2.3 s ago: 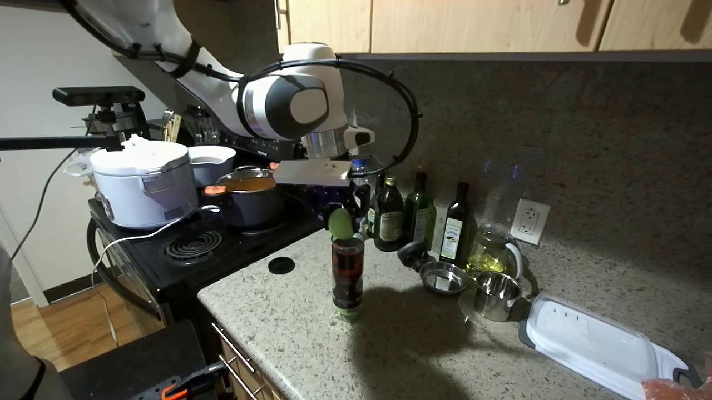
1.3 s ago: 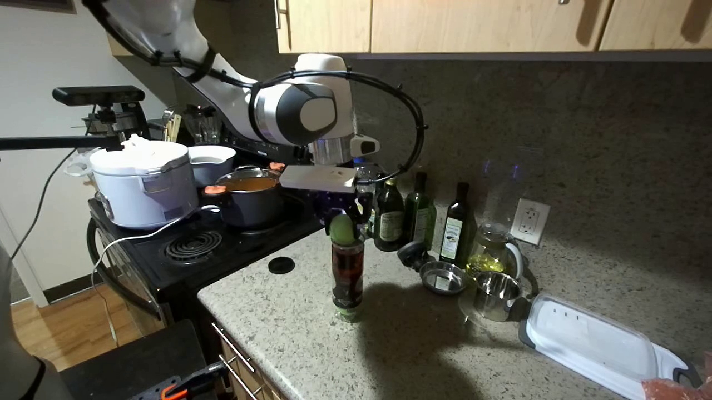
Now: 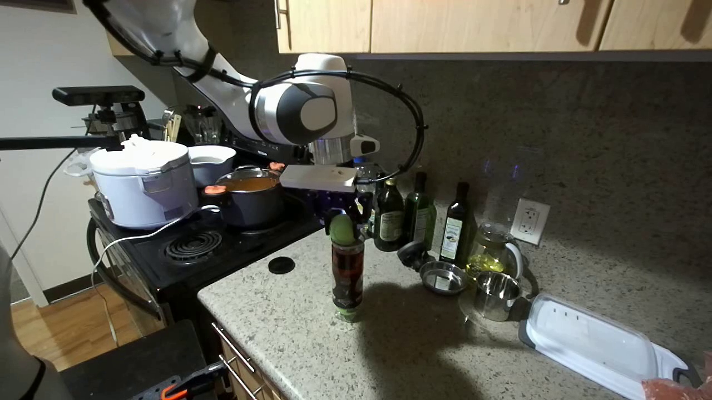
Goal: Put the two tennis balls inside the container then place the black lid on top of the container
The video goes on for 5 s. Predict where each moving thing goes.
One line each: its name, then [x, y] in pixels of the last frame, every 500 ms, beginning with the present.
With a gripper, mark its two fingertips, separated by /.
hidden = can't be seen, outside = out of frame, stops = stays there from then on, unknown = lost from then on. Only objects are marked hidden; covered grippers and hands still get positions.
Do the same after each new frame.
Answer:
green tennis ball: [344, 229] [344, 234] [347, 252] stops
gripper: [357, 235]/[331, 233] [358, 235]/[330, 232] [361, 234]/[328, 230] [360, 227]/[323, 224] [353, 215]/[317, 215] [345, 208]/[308, 211] [344, 206]/[308, 211] [341, 208]/[305, 212] [316, 204]/[282, 211] [309, 210]/[277, 219] [302, 213]/[273, 223]

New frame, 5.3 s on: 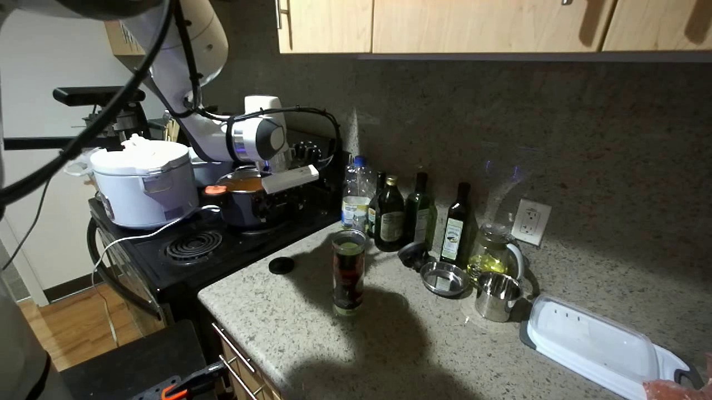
gripper: [297, 216]/[270, 226] [294, 225]/[269, 236] [291, 235]/[266, 246] [291, 243]/[266, 253] [290, 250]/[267, 261] [289, 254]/[266, 266] [291, 258]/[269, 270] [295, 259]/[273, 272] [295, 258]/[274, 271] [295, 258]/[277, 269] [303, 255]/[286, 266]

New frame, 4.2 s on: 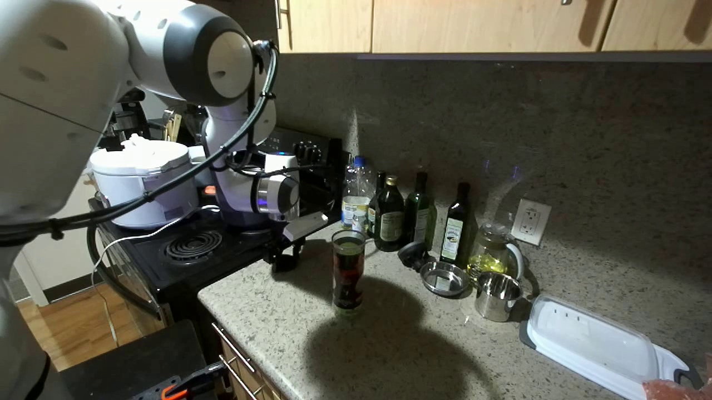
black round lid: [285, 263] [291, 261] [299, 255] [312, 238] [326, 214] [340, 194] [344, 192] [342, 201] [340, 209] [338, 220] [338, 225]
gripper: [295, 258]/[277, 270] [297, 258]/[278, 269] [308, 251]/[290, 263] [326, 234]/[307, 248] [342, 202]/[323, 220] [354, 178]/[334, 198] [360, 183]/[338, 200] [360, 194]/[335, 211] [356, 206]/[329, 222] [356, 216]/[326, 232] [358, 221]/[327, 235]

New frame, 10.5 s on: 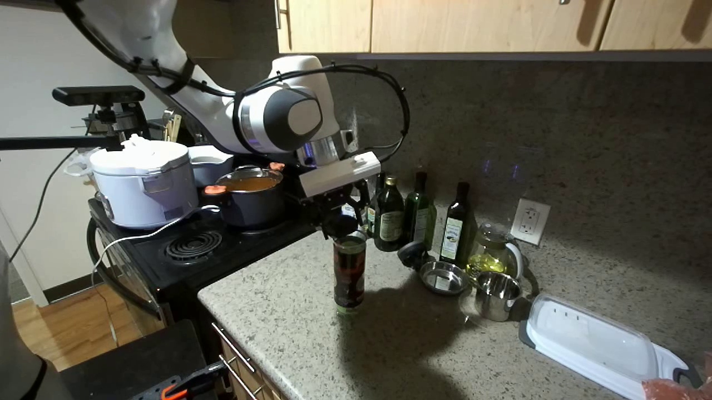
black round lid: [342, 227] [343, 228] [343, 230] [342, 235] [342, 237] [337, 241] [327, 254] [313, 297] [310, 308] stops
gripper: [359, 223]/[329, 236] [360, 225]/[329, 237] [361, 227]/[330, 239] [362, 226]/[328, 239] [363, 224]/[327, 238] [356, 215]/[328, 228] [330, 216]/[322, 220] [306, 250]/[305, 251] [288, 263]/[288, 263] [280, 276]/[273, 278] [290, 289]/[264, 293]

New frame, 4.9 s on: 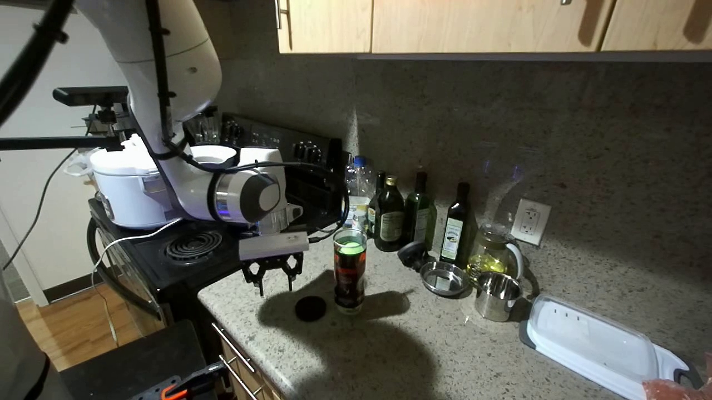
gripper: [289, 287]/[264, 292] [291, 298]/[268, 301] [288, 304]/[278, 304] [284, 303]/[284, 303] [290, 298]/[282, 299] [294, 293]/[275, 296] [288, 271]/[279, 273] [301, 270]/[301, 270] [317, 274]/[317, 274] [324, 283]/[324, 284] [331, 286]/[331, 286]

